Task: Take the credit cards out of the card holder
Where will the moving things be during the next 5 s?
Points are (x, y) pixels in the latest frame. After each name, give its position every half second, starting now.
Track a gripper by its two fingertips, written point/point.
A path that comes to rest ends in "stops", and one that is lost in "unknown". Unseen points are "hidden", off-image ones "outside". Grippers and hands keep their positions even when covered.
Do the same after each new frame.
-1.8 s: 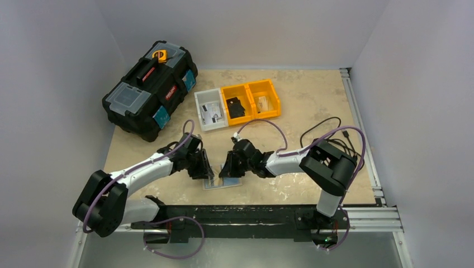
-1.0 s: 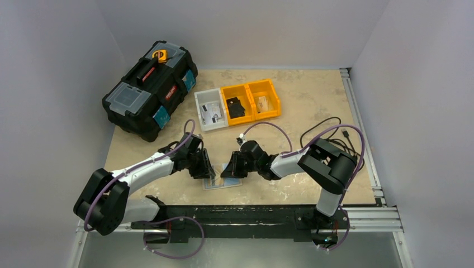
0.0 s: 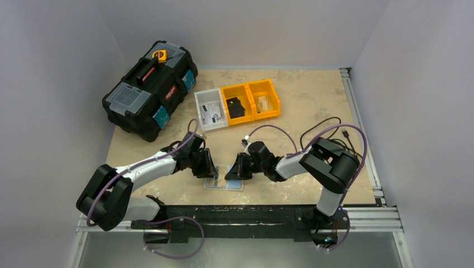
robot's left gripper: (214, 176)/(217, 175) (217, 178)/(217, 178) (207, 177)/(211, 176) (192, 177)/(200, 175) (198, 174)/(200, 173) (202, 165)/(202, 165) (218, 168)/(218, 168) (211, 165)/(211, 165) (195, 178)/(195, 178) (195, 175)/(198, 174) (190, 167)/(196, 165)
robot's right gripper: (227, 178)/(227, 178) (225, 177)/(227, 177) (227, 176)/(229, 176) (227, 176)/(229, 176) (228, 176)/(229, 176) (229, 172)/(236, 172) (232, 172)/(240, 173) (232, 171)/(240, 171) (227, 172)/(231, 172) (214, 174)/(218, 174) (201, 176)/(209, 175)

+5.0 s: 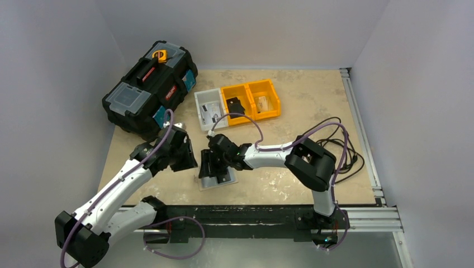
first black credit card: (224, 175) (224, 174) (224, 173) (223, 173) (224, 172) (223, 172) (221, 173) (220, 174) (216, 175) (210, 177) (207, 175)
robot's left gripper: (191, 166)/(197, 165) (206, 161)/(211, 159) (214, 166)/(218, 164) (212, 175)/(215, 174) (217, 173)/(218, 173) (217, 173)/(218, 173) (217, 173)/(217, 173) (214, 175)/(214, 175) (211, 176)/(211, 176) (207, 177)/(207, 177) (201, 177)/(201, 177)
robot's right gripper: (200, 177)/(208, 176) (206, 171)/(216, 171) (225, 164)/(228, 164) (228, 169)/(228, 169) stops

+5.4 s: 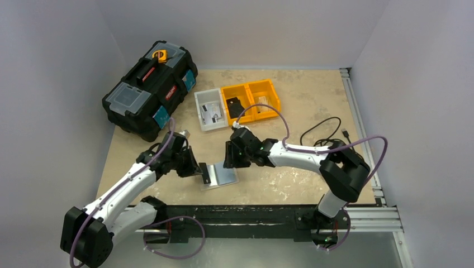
first black credit card: (204, 173) (212, 156) (220, 141) (222, 140) (230, 122) (240, 97) (238, 101) (237, 106) stops
robot's left gripper: (202, 172)/(202, 172) (208, 152)/(208, 152) (215, 141)/(215, 141) (218, 141)/(218, 141) (207, 149)/(215, 142) (200, 157)/(210, 151) (200, 158)/(210, 151) (200, 160)/(210, 153) (207, 169)/(216, 166) (220, 169)/(230, 170) (223, 174)/(230, 175)
robot's right gripper: (225, 165)/(232, 165) (229, 144)/(240, 144) (227, 144)/(231, 143) (226, 144)/(226, 144) (234, 123)/(234, 123) (241, 102)/(241, 102) (237, 104)/(238, 104) (239, 101)/(246, 102) (244, 131)/(252, 132) (258, 141)/(267, 142) (259, 144)/(267, 146)

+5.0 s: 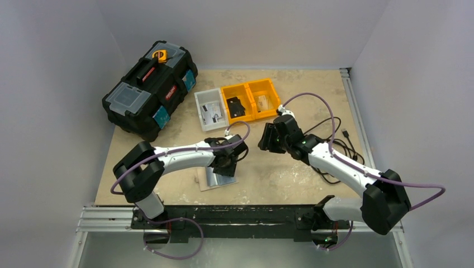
robot's left gripper: (224, 174)/(230, 175) (230, 176)/(230, 176) (229, 179)/(229, 179) (219, 178)/(222, 177) (200, 173)/(205, 173) (205, 176)/(209, 176) (222, 177)/(229, 178) (227, 182)/(234, 185) (234, 184)/(234, 184) (234, 179)/(234, 179) (227, 179)/(227, 179)
robot's right gripper: (259, 144)/(267, 146) (252, 155)/(259, 156) (239, 170)/(242, 170) (227, 175)/(230, 175) (211, 177)/(215, 177) (209, 172)/(217, 172) (246, 161)/(253, 162) (249, 161)/(256, 163) (249, 162)/(256, 163) (246, 166)/(253, 168) (228, 173)/(234, 173)

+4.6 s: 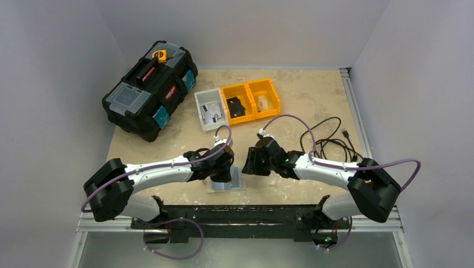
robot's left gripper: (231, 179)/(231, 179) (224, 178)/(226, 178) (199, 175)/(203, 174) (201, 175)/(205, 174) (220, 172)/(231, 173) (223, 178)/(233, 180) (232, 177)/(232, 177) (230, 177)/(230, 177) (230, 180)/(230, 180) (217, 178)/(220, 177) (212, 178)/(213, 178)
robot's right gripper: (243, 171)/(250, 172) (224, 172)/(230, 172) (207, 181)/(213, 180) (210, 181)/(214, 180) (245, 160)/(250, 161) (249, 162)/(254, 164) (248, 164)/(253, 165) (240, 170)/(245, 171) (231, 173)/(235, 173) (222, 173)/(227, 173) (217, 179)/(222, 179)

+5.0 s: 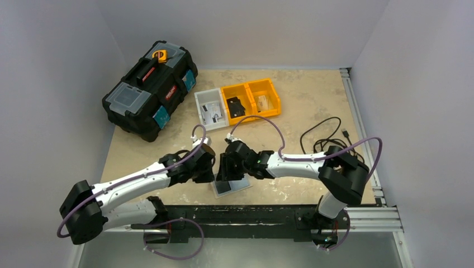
second black credit card: (223, 184) (223, 183) (224, 182) (226, 181) (226, 181) (226, 180) (227, 180) (229, 179) (230, 178) (238, 172) (238, 159)
robot's left gripper: (213, 178)/(214, 178) (215, 181)/(215, 181) (217, 182)/(217, 182) (220, 180)/(220, 180) (220, 180)/(220, 180) (220, 180)/(220, 180) (220, 180)/(220, 180) (220, 180)/(220, 180) (220, 180)/(220, 180) (219, 180)/(219, 180) (219, 169)/(221, 169)
robot's right gripper: (217, 179)/(222, 178) (223, 178)/(228, 178) (225, 181)/(229, 181) (227, 181)/(231, 181) (230, 182)/(231, 183) (231, 182)/(231, 182) (234, 180)/(234, 180) (235, 180)/(237, 181) (233, 179)/(233, 179) (242, 172)/(242, 172) (244, 141)/(244, 141)

